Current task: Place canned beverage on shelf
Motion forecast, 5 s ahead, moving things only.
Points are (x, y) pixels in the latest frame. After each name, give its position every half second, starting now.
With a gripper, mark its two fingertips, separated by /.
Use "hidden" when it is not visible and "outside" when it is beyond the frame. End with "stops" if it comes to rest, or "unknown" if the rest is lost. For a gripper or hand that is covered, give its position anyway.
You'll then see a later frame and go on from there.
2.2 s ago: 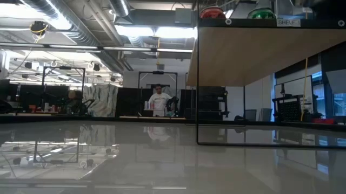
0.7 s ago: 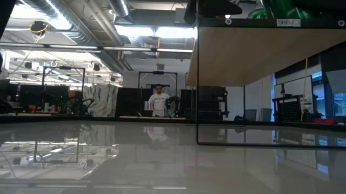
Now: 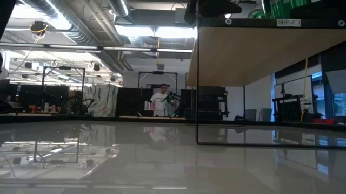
green soda can: (288, 4) (288, 4) (290, 4) (293, 4) (296, 4) stops
robot's left gripper: (242, 9)/outside (242, 9)/outside (242, 9)/outside (242, 9)/outside (244, 8)/outside (244, 6)/outside (244, 6)/outside (244, 6)/outside (244, 6)/outside (244, 5)/outside outside
robot's right gripper: (291, 16)/(272, 33) (292, 17)/(272, 33) (292, 17)/(272, 33) (292, 17)/(272, 33) (294, 16)/(271, 36) (294, 9)/(272, 30) (297, 1)/(274, 25) outside/(280, 20) outside/(281, 20) outside/(282, 19) outside/(285, 17)

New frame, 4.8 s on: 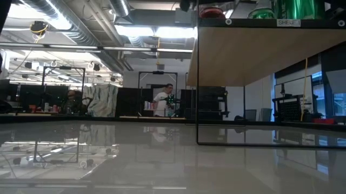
green soda can: (299, 4) (295, 4) (279, 3) (274, 4) stops
robot's right gripper: outside/(284, 17) outside/(281, 18) (284, 2)/(267, 23) (280, 4)/(263, 25) (281, 4)/(264, 25) (284, 3)/(262, 29) outside/(262, 23) outside/(264, 8) outside outside outside

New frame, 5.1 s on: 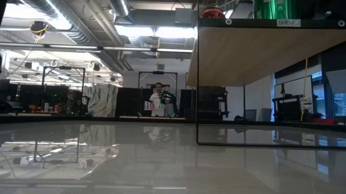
robot's right gripper: outside outside/(279, 13) (275, 21)/(281, 27) (274, 35)/(282, 38) (276, 40)/(277, 45) (279, 42)/(275, 47) (280, 42)/(275, 47) (280, 41)/(275, 47) (280, 41)/(275, 46) (279, 36)/(275, 43) (279, 36)/(275, 43)

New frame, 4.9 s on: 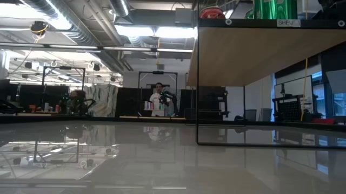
robot's left gripper: outside outside outside outside outside outside outside outside outside outside (73, 76)/(67, 68)

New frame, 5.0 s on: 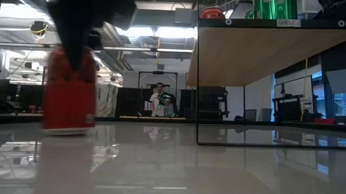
red Coca-Cola can: (70, 91) (102, 96) (107, 97) (106, 98) (106, 98) (107, 97) (110, 97) (111, 97) (110, 97) (111, 97) (115, 97)
robot's left gripper: (79, 77)/(74, 69) (114, 86)/(111, 82) (115, 86)/(112, 82) (115, 87)/(112, 81) (115, 87)/(113, 81) (112, 85)/(115, 81) (105, 85)/(126, 82) (103, 85)/(128, 82) (101, 85)/(129, 82) (102, 85)/(129, 82) (109, 86)/(138, 78)

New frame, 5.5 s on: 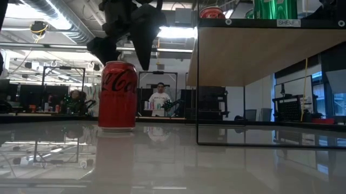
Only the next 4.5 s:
robot's left gripper: (117, 81)/(144, 71) (119, 75)/(145, 63) (118, 66)/(144, 51) (118, 65)/(143, 51) (119, 65)/(144, 51) (120, 64)/(143, 51) (126, 59)/(147, 44) (128, 59)/(149, 44) (131, 59)/(153, 44) (131, 59)/(153, 44)
robot's right gripper: (279, 32)/(275, 40) (281, 30)/(274, 39) (282, 29)/(274, 39) (306, 26)/(285, 41) (335, 1)/(297, 26) outside/(298, 26) (339, 15)/(295, 40) (332, 19)/(291, 40) (314, 29)/(285, 44) (294, 40)/(275, 50)

